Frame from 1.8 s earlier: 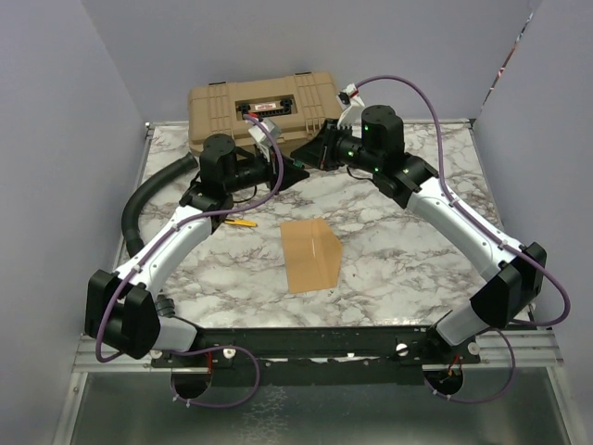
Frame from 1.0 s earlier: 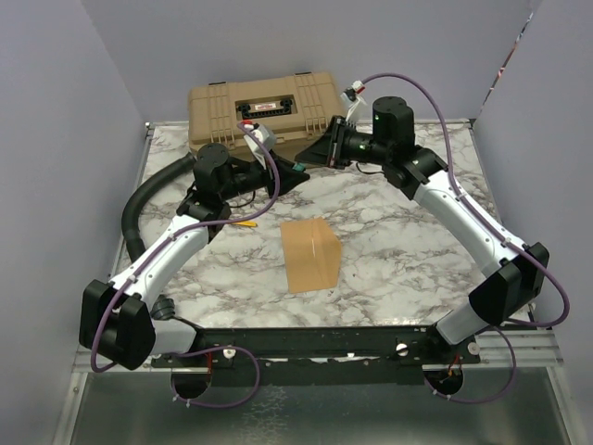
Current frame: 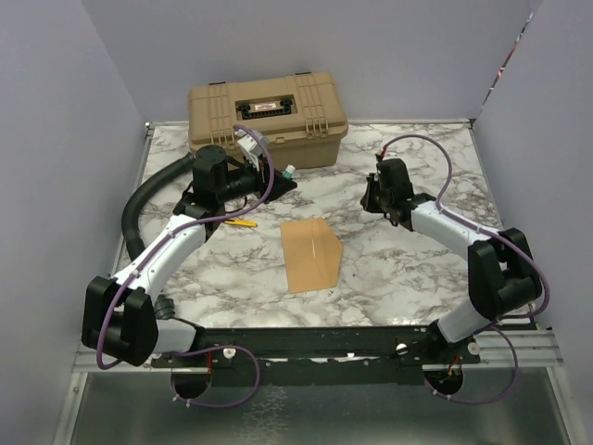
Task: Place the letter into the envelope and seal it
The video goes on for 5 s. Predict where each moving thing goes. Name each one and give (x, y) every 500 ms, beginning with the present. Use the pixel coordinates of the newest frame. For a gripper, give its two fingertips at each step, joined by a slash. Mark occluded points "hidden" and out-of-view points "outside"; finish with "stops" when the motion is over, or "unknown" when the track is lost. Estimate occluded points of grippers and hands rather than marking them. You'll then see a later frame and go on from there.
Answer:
green and white glue stick: (285, 177) (285, 175) (285, 174) (285, 173) (289, 166) (292, 160) (293, 159) (294, 159) (295, 161) (294, 167) (279, 146)
robot's left gripper: (294, 181)/(297, 183) (295, 180)/(297, 182) (295, 179)/(297, 181) (295, 178)/(297, 180) (299, 171)/(301, 173) (305, 164)/(306, 166) (306, 164)/(307, 166) (304, 162)/(308, 167) (300, 165)/(303, 170) (299, 171)/(300, 172) (284, 142)/(285, 141)
robot's right gripper: (365, 201)/(368, 201) (364, 218)/(366, 218) (356, 217)/(368, 217) (347, 191)/(369, 193) (307, 156)/(319, 152) (296, 153)/(301, 152) (295, 151)/(297, 152) (295, 153)/(295, 153) (297, 161)/(297, 161) (297, 165)/(304, 162) (286, 171)/(294, 168)

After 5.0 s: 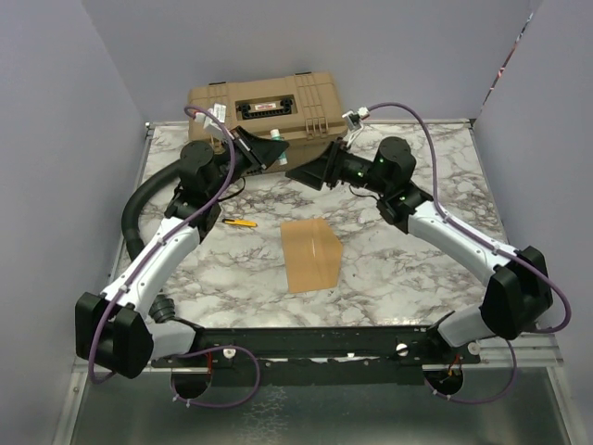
green and white glue stick: (279, 146) (273, 138) (271, 136) (268, 134) (264, 133) (263, 134) (263, 135) (267, 138) (274, 142) (258, 136) (254, 134)
robot's left gripper: (284, 142)/(286, 142) (279, 132)/(280, 131) (276, 130)/(277, 130) (271, 124)/(272, 125) (269, 126)/(270, 126) (268, 126)/(269, 126) (268, 128)/(269, 128) (272, 132)/(273, 132) (282, 137)/(283, 138) (262, 125)/(263, 127) (259, 126)/(260, 127)
robot's right gripper: (287, 172)/(295, 168) (276, 155)/(279, 155) (278, 150)/(277, 151) (297, 140)/(287, 143) (282, 153)/(297, 133) (267, 152)/(282, 135) (269, 143)/(272, 140) (277, 146)/(278, 145) (287, 155)/(286, 155) (300, 147)/(310, 131) (268, 162)/(288, 132)

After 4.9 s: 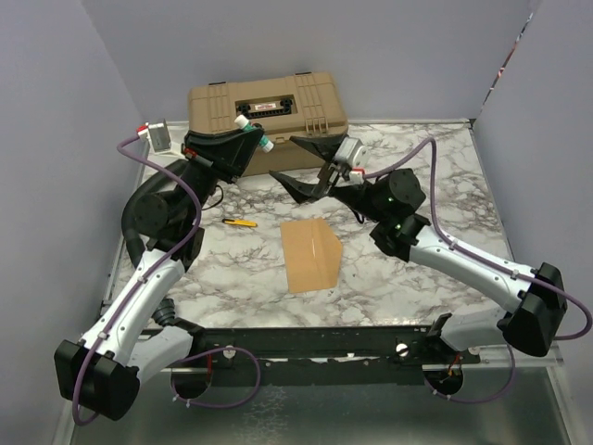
green and white glue stick: (254, 133) (253, 135) (254, 137) (252, 136) (253, 138) (253, 137) (247, 133) (247, 129) (244, 130) (238, 127) (266, 120)
robot's left gripper: (260, 125)/(261, 126) (259, 127)/(260, 128) (258, 129)/(259, 130) (258, 129)/(259, 130) (260, 132)/(261, 134) (262, 133)/(262, 136) (252, 122)/(251, 123) (253, 121)/(252, 121) (250, 122)/(249, 122) (247, 121)/(245, 120) (258, 124)/(253, 120)
robot's right gripper: (272, 167)/(291, 136) (263, 149)/(277, 129) (260, 153)/(274, 131) (258, 148)/(261, 143) (267, 149)/(267, 148) (280, 151)/(272, 146) (291, 152)/(306, 116) (251, 157)/(266, 129) (248, 141)/(256, 127) (245, 134)/(248, 129) (269, 127)/(270, 124)

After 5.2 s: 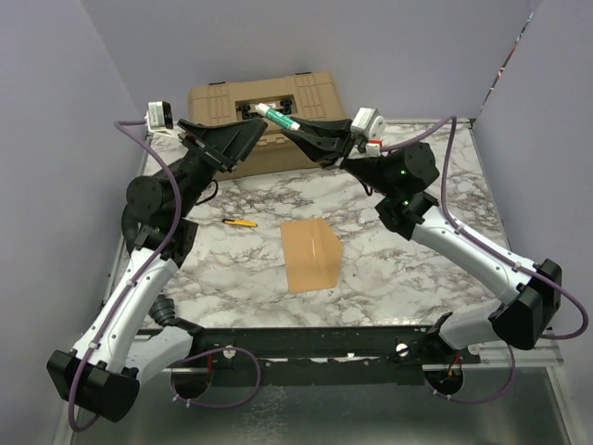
green and white glue stick: (277, 117) (282, 128) (286, 136) (287, 141) (285, 142) (281, 142) (278, 140) (276, 136) (295, 123) hidden hidden
robot's left gripper: (264, 121)/(261, 118) (281, 126)/(281, 123) (281, 128)/(282, 126) (282, 130)/(281, 129) (278, 132)/(277, 132) (275, 136)/(274, 135) (272, 134)/(271, 133) (271, 132)/(270, 132) (271, 148)/(262, 134) (268, 199)/(280, 191) (291, 231)/(298, 228)
robot's right gripper: (285, 125)/(287, 121) (289, 137)/(291, 133) (294, 140)/(296, 136) (291, 156)/(298, 130) (279, 151)/(285, 127) (277, 145)/(283, 117) (269, 142)/(273, 126) (268, 138)/(269, 132) (280, 114)/(283, 109) (314, 182)/(319, 180) (311, 242)/(315, 241)

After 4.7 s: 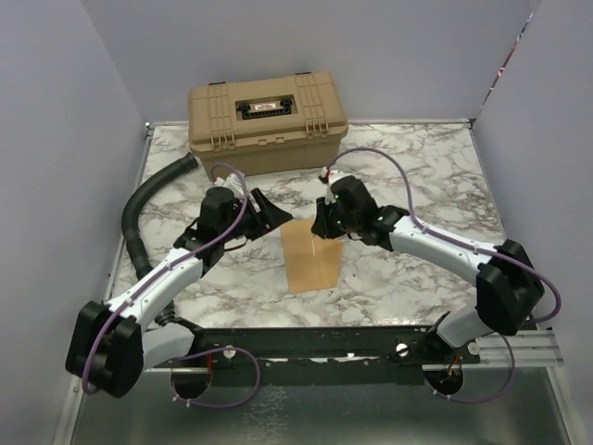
robot's left gripper: (279, 224)/(292, 216) (295, 237)/(300, 233) (297, 250)/(301, 247) (297, 251)/(299, 249) (297, 249)/(297, 249) (299, 248)/(299, 248) (300, 247)/(300, 247) stops
robot's right gripper: (314, 228)/(318, 227) (311, 245)/(315, 244) (310, 247)/(314, 245) (307, 242)/(311, 240) (307, 247)/(311, 245) (310, 257)/(315, 255) (308, 253)/(312, 252) (309, 246)/(313, 245) (309, 253)/(313, 251) (313, 247)/(317, 245) (308, 253)/(312, 251)

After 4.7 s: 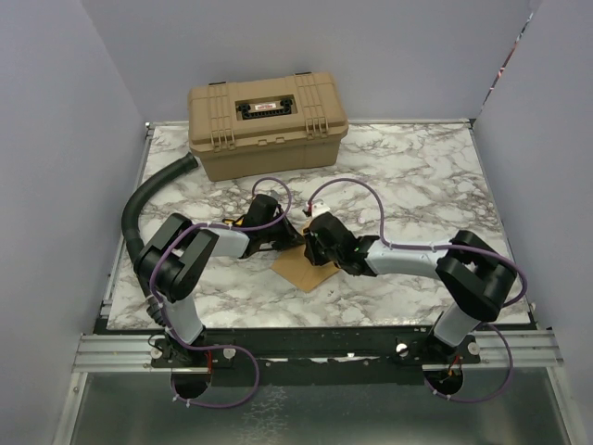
robot's left gripper: (303, 245)/(303, 245) (303, 245)/(303, 245) (303, 245)/(303, 245) (304, 244)/(304, 244) (304, 244)/(304, 244) (305, 244)/(305, 244) (305, 244)/(305, 244) (302, 243)/(303, 243) (297, 246)/(305, 242) (281, 244)/(296, 239) (263, 239)/(286, 234)
robot's right gripper: (307, 253)/(311, 251) (315, 245)/(319, 244) (307, 254)/(311, 252) (322, 244)/(326, 243) (316, 237)/(320, 236) (311, 255)/(315, 254) (317, 239)/(322, 238) (337, 213)/(340, 214) (355, 226)/(357, 229) (352, 227)/(356, 236) (358, 227)/(366, 243)

